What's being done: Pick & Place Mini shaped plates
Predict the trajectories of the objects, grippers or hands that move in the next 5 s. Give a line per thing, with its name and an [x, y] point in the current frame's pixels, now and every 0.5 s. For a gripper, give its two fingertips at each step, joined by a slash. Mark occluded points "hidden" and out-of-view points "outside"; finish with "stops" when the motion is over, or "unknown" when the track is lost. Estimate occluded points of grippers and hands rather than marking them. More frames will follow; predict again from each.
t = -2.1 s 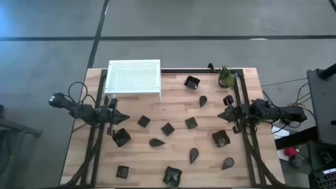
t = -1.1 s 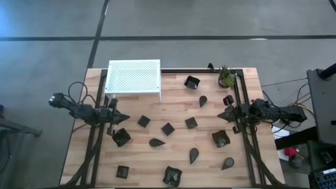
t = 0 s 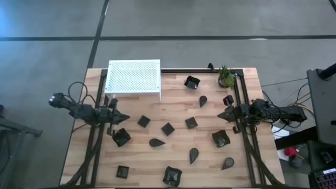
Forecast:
robot's left gripper: [130, 118]/[130, 118] [130, 118]/[130, 118] [130, 118]/[130, 118] [130, 118]/[130, 118] [130, 118]/[130, 118] [130, 118]/[130, 118] [129, 117]/[129, 117] [133, 119]/[133, 119] [130, 124]/[130, 124] [127, 126]/[127, 126] [124, 128]/[125, 131]
robot's right gripper: [217, 116]/[217, 116] [217, 116]/[217, 116] [217, 116]/[217, 116] [221, 113]/[221, 113] [221, 108]/[221, 108] [216, 105]/[216, 105] [211, 103]/[211, 103] [210, 102]/[210, 102] stops

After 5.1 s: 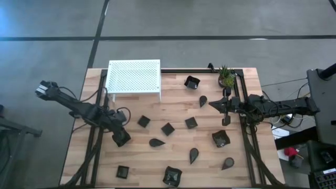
black wavy square dish: [121, 138] [121, 138] [121, 138] [121, 138] [125, 138] [132, 125] [129, 109] [124, 93] [120, 76] [118, 72] [118, 73]
robot's left gripper: [123, 128]/[124, 131] [118, 128]/[120, 131] [120, 129]/[122, 132] [120, 130]/[121, 132] [125, 131]/[125, 131] [132, 116]/[132, 116] [131, 91]/[131, 91] [116, 72]/[116, 72] [113, 68]/[113, 68] stops

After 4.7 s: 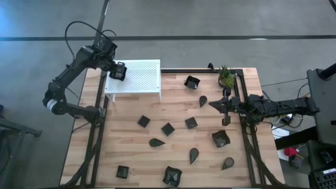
robot's left gripper: [112, 68]/[112, 68] [111, 69]/[111, 69] [110, 68]/[112, 69] [110, 66]/[112, 67] [119, 73]/[119, 73] [128, 99]/[128, 99] [137, 116]/[137, 116] [137, 116]/[138, 118] [139, 117]/[140, 118] stops
robot's right gripper: [208, 103]/[208, 103] [208, 103]/[208, 103] [208, 103]/[208, 103] [209, 102]/[209, 102] [204, 99]/[204, 99] [198, 102]/[198, 102] stops

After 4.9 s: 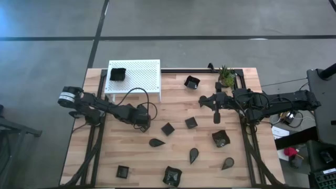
small black square dish: [144, 121] [145, 118] [146, 116] [148, 113] [146, 87] [138, 76] [136, 73] [136, 74] [136, 74] [136, 74] hidden
robot's left gripper: [140, 117]/[142, 119] [141, 119]/[142, 120] [145, 119]/[145, 119] [145, 108]/[145, 108] [142, 82]/[142, 82] [132, 69]/[132, 69] [131, 69]/[131, 69] [133, 71]/[133, 71] [132, 71]/[133, 71] [135, 72]/[136, 72] [145, 76]/[145, 76]

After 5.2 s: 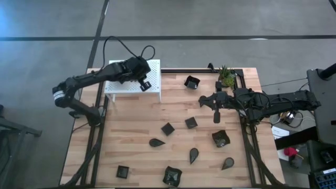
robot's left gripper: [145, 74]/[145, 74] [143, 73]/[143, 73] [146, 75]/[146, 75] [146, 101]/[146, 101] [144, 120]/[144, 120] [144, 125]/[144, 125] stops
robot's right gripper: [198, 101]/[198, 101] [198, 100]/[198, 100] [198, 101]/[198, 100] [198, 103]/[198, 103] [192, 120]/[192, 120] [198, 111]/[198, 111] [204, 107]/[204, 107] [205, 103]/[207, 102] [208, 100]/[210, 100] [205, 101]/[208, 100] [205, 100]/[207, 100]

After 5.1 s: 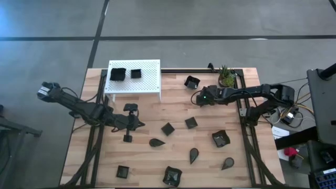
black teardrop dish: [203, 101] [203, 101] [204, 102] [199, 98] [189, 89] [178, 81] [169, 77] [161, 75] [159, 76] [157, 77] [155, 78]
robot's left gripper: [144, 125]/[144, 125] [144, 125]/[144, 125] [144, 125]/[144, 125] [144, 125]/[144, 125] [144, 125]/[144, 125] [144, 125]/[144, 125] [142, 123]/[142, 123] [142, 114]/[142, 114] [141, 112]/[141, 112] stops
robot's right gripper: [205, 100]/[207, 100] [205, 100]/[207, 100] [205, 101]/[205, 101] [202, 97]/[203, 97] [193, 87]/[193, 87] [177, 78]/[177, 78] [163, 72]/[163, 72] [158, 70]/[158, 70] [156, 73]/[156, 73] stops

